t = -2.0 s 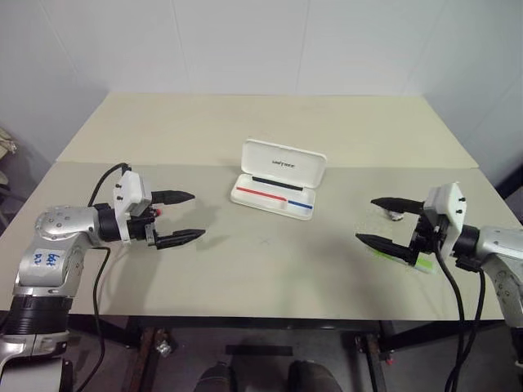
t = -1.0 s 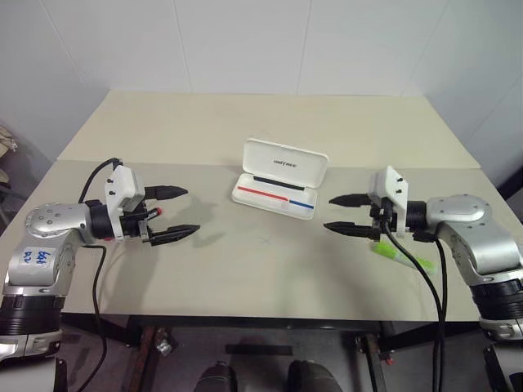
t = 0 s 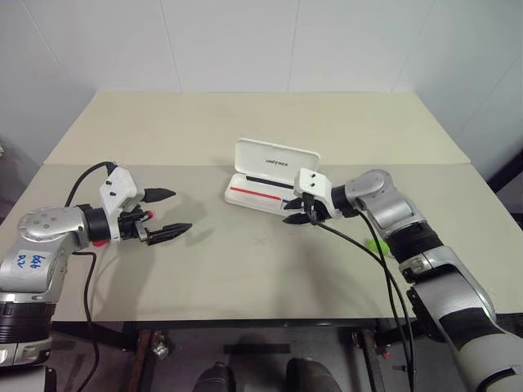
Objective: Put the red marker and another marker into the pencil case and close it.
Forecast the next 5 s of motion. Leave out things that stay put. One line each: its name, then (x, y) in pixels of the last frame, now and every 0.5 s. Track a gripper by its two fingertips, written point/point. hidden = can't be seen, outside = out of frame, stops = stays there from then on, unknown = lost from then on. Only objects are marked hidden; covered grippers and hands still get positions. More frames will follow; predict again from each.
white pencil case: (273, 179) (272, 180) (270, 180) (270, 184) (289, 215) (290, 220) stops
left gripper: (177, 194)/(193, 225) (175, 193)/(193, 225) (175, 193)/(193, 224) (177, 192)/(195, 225) (189, 215)/(201, 248) (187, 223)/(196, 260) (188, 220)/(197, 258) (168, 221)/(178, 258) (122, 224)/(140, 253) (94, 218)/(115, 242) (108, 218)/(124, 237)
right gripper: (283, 208)/(282, 220) (290, 210)/(289, 221) (290, 213)/(288, 219) (298, 218)/(297, 226) (319, 248)/(318, 256) (320, 252)/(319, 260) (311, 250)/(313, 262) (323, 219)/(328, 253) (331, 197)/(334, 240) (323, 206)/(326, 248) (320, 204)/(321, 245)

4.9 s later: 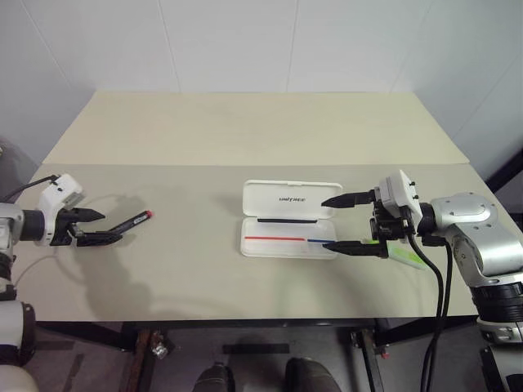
black marker with red cap: (123, 229) (125, 227) (129, 222) (182, 229) (240, 222) (280, 221) (287, 223) stops
left gripper: (105, 216)/(123, 237) (120, 225)/(132, 237) (126, 219)/(133, 227) (179, 225)/(183, 235) (235, 218)/(238, 228) (275, 217)/(277, 227) (283, 217)/(285, 228) (294, 215)/(289, 237) (286, 206)/(285, 237) (230, 196)/(224, 238) (216, 197)/(210, 241)
right gripper: (320, 204)/(322, 245) (316, 201)/(317, 244) (320, 201)/(320, 242) (328, 204)/(327, 243) (341, 210)/(337, 248) (343, 211)/(338, 250) (345, 213)/(338, 252) (345, 212)/(337, 251) (351, 211)/(344, 247) (372, 221)/(366, 253) (390, 233)/(386, 263)

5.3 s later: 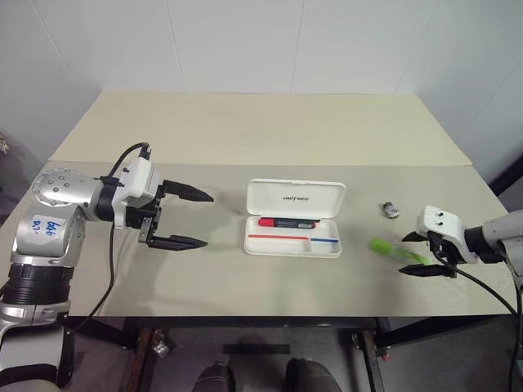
green highlighter: (400, 253) (388, 243) (372, 230) (329, 229) (289, 236) (274, 240) (275, 243) stops
left gripper: (214, 200)/(208, 244) (209, 202)/(203, 245) (204, 205)/(197, 248) (196, 212)/(191, 255) (192, 221)/(188, 264) (193, 224)/(190, 267) (192, 223)/(190, 265) (194, 220)/(191, 263) (205, 212)/(202, 255) (227, 202)/(222, 244) (239, 200)/(234, 242)
right gripper: (401, 240)/(398, 270) (389, 232)/(386, 257) (373, 222)/(371, 240) (331, 222)/(331, 237) (290, 228)/(291, 244) (274, 232)/(276, 247) (273, 228)/(276, 249) (274, 220)/(278, 251) (306, 214)/(306, 248) (362, 204)/(356, 233) (382, 190)/(372, 215)

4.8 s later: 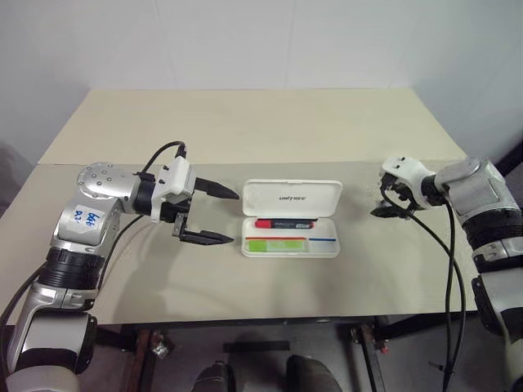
small grey pencil sharpener: (387, 206) (387, 206) (385, 205) (385, 204) (390, 205) (373, 207) (337, 235) (322, 240) stops
left gripper: (239, 198)/(235, 240) (239, 203)/(233, 245) (239, 201)/(234, 243) (237, 194)/(234, 236) (234, 183)/(234, 226) (223, 189)/(225, 229) (221, 203)/(222, 245) (221, 204)/(223, 245) (221, 203)/(223, 243) (214, 196)/(218, 236) (198, 195)/(203, 229)
right gripper: (380, 187)/(369, 212) (386, 194)/(376, 219) (380, 196)/(370, 213) (378, 199)/(371, 209) (386, 200)/(385, 208) (372, 203)/(370, 212) (336, 231)/(335, 238) (321, 234)/(320, 243) (316, 226)/(322, 253) (318, 193)/(321, 228) (346, 176)/(347, 216)

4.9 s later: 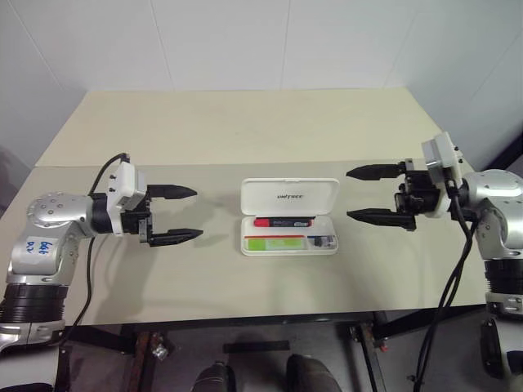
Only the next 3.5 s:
white pencil case: (291, 218) (291, 218) (291, 218) (294, 217) (295, 227) (295, 234) stops
left gripper: (198, 194)/(203, 232) (197, 201)/(199, 218) (197, 186)/(198, 189) (234, 176)/(235, 179) (262, 193)/(263, 196) (273, 224)/(273, 226) (278, 235)/(278, 238) (245, 205)/(245, 208)
right gripper: (346, 174)/(346, 213) (350, 186)/(351, 225) (349, 190)/(351, 229) (347, 192)/(348, 230) (344, 193)/(345, 231) (341, 192)/(341, 230) (335, 191)/(335, 229) (334, 192)/(334, 229)

